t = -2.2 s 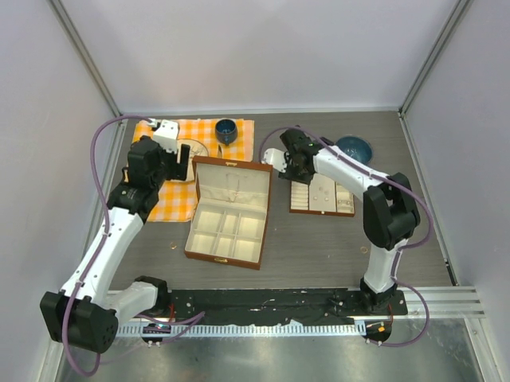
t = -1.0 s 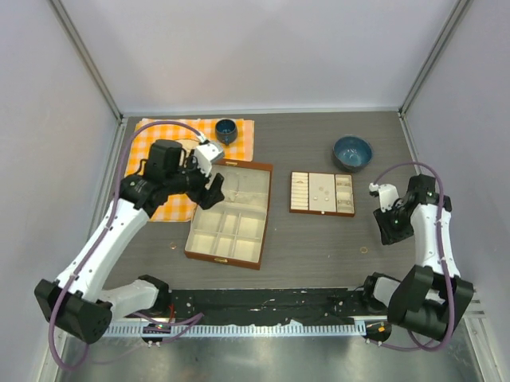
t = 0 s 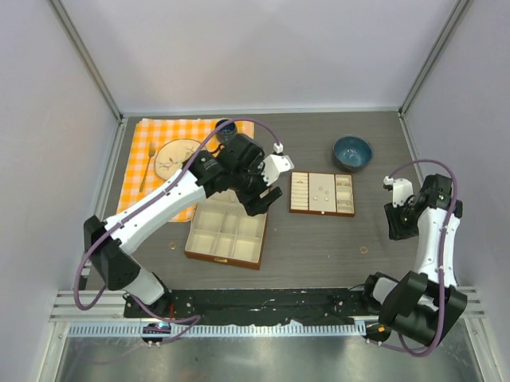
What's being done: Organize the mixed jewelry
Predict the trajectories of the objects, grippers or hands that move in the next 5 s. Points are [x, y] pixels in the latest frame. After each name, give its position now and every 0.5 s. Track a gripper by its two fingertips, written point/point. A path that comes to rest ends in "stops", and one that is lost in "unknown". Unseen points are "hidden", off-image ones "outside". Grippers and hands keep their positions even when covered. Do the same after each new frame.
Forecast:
small gold ring: [364, 250] [364, 250] [364, 250] [364, 250] [364, 250] [364, 250] [364, 250] [365, 250] [365, 249] [356, 223] [338, 214]
robot's left gripper: [256, 190]/[266, 210] [233, 176]/[242, 195] [228, 173]/[235, 193] [229, 172]/[239, 192] [229, 169]/[240, 190] [229, 171]/[240, 191] [228, 173]/[240, 193] [228, 174]/[239, 194] [226, 175]/[238, 196] [234, 183]/[244, 202] [266, 185]/[276, 201]
robot's right gripper: [391, 237]/[397, 235] [387, 247]/[393, 245] [383, 238]/[389, 236] [373, 237]/[379, 235] [366, 239]/[372, 236] [366, 247]/[371, 244] [364, 249]/[368, 246] [366, 248]/[369, 247] [365, 248]/[365, 248] [353, 224]/[353, 224] [341, 174]/[341, 174]

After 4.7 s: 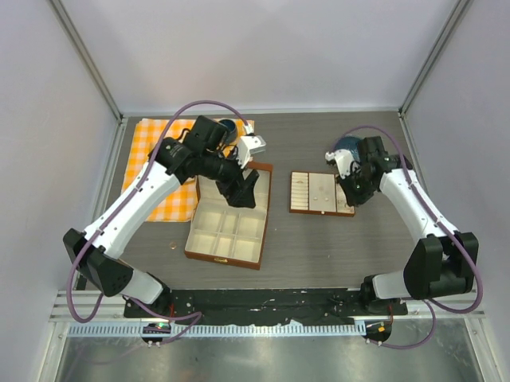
small gold ring: [349, 206] [327, 222] [330, 229] hidden hidden hidden hidden hidden hidden hidden hidden
robot's left gripper: [247, 188]/[256, 205] [283, 169]/[297, 183] [281, 178]/[296, 189] [278, 175]/[292, 189] [274, 173]/[288, 188] [271, 172]/[285, 188] [270, 172]/[284, 188] stops
robot's right gripper: [349, 204]/[349, 204] [326, 159]/[326, 159] [330, 207]/[331, 206] [339, 232]/[342, 229] [333, 232]/[337, 226] [330, 233]/[332, 228] [330, 233]/[332, 229] [330, 236]/[331, 231] [330, 236]/[331, 231] [330, 236]/[332, 231] [331, 236]/[331, 235]

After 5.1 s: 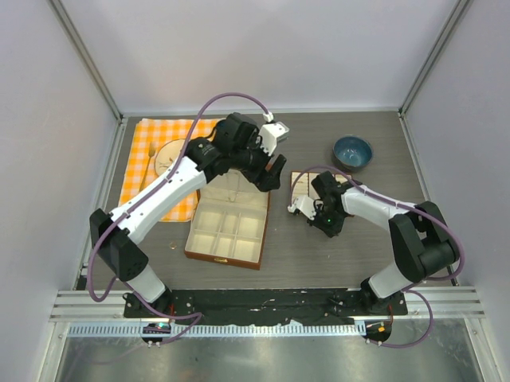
robot's left gripper: [265, 170]/[279, 185] [246, 155]/[262, 165] [259, 148]/[271, 155] [271, 151]/[274, 163] [267, 151]/[275, 154] [278, 164]/[287, 162] [289, 171]/[298, 168] [292, 173]/[299, 171] [292, 178]/[299, 175] stops
robot's right gripper: [331, 235]/[331, 235] [317, 211]/[317, 211] [299, 189]/[299, 189] [287, 179]/[287, 179] [290, 181]/[290, 181] stops

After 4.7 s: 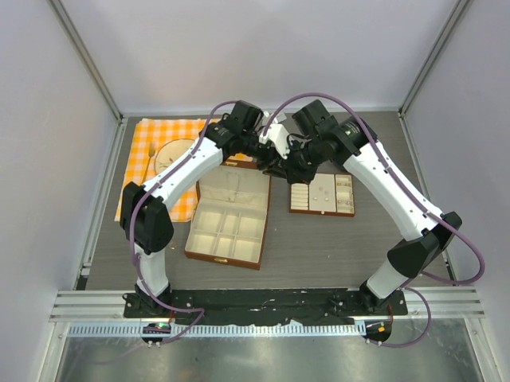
robot's right gripper: [290, 180]/[290, 180] [291, 181]/[291, 181] [289, 182]/[289, 182] [289, 183]/[289, 183] [289, 183]/[289, 183] [290, 182]/[290, 182] [291, 184]/[291, 184] [293, 186]/[293, 186] [290, 187]/[290, 187] [280, 189]/[280, 189] [281, 190]/[281, 190]

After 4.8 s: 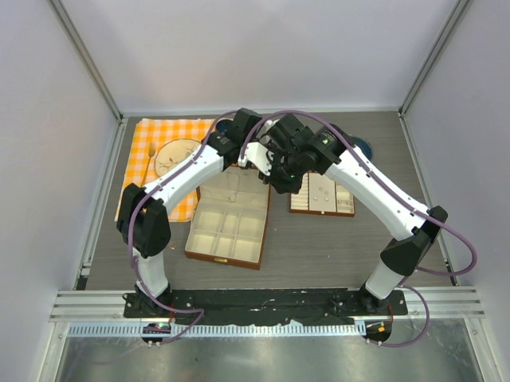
robot's left gripper: [298, 186]/[302, 184] [298, 187]/[302, 185] [295, 187]/[301, 183] [293, 182]/[301, 178] [294, 181]/[299, 178] [293, 182]/[296, 180] [293, 181]/[295, 180] [292, 180]/[294, 180] [292, 181]/[294, 180] [295, 187]/[296, 187] [290, 201]/[291, 201]
robot's right gripper: [280, 190]/[280, 190] [282, 189]/[282, 189] [281, 188]/[281, 188] [282, 186]/[282, 186] [284, 184]/[284, 184] [285, 184]/[285, 184] [286, 184]/[286, 184] [287, 183]/[287, 183] [289, 183]/[289, 183] [295, 192]/[295, 192] [315, 195]/[316, 193]

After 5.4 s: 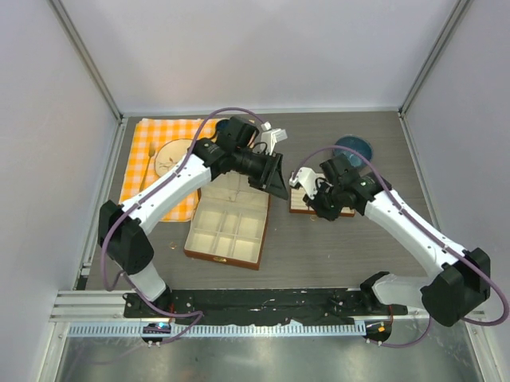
robot's left gripper: [284, 196]/[289, 197] [278, 193]/[284, 197] [274, 190]/[282, 193] [274, 190]/[281, 193] [272, 190]/[279, 193] [271, 189]/[278, 191] [268, 188]/[276, 190] [259, 176]/[265, 177] [232, 155]/[238, 153] [233, 132]/[238, 131] [258, 128]/[257, 132]
robot's right gripper: [318, 215]/[320, 213] [307, 221]/[309, 217] [306, 218]/[310, 214] [307, 219]/[310, 215] [309, 220]/[312, 217] [309, 219]/[311, 218] [310, 221]/[310, 221] [297, 211]/[297, 211] [280, 183]/[280, 183] [273, 142]/[273, 142] [260, 142]/[260, 142]

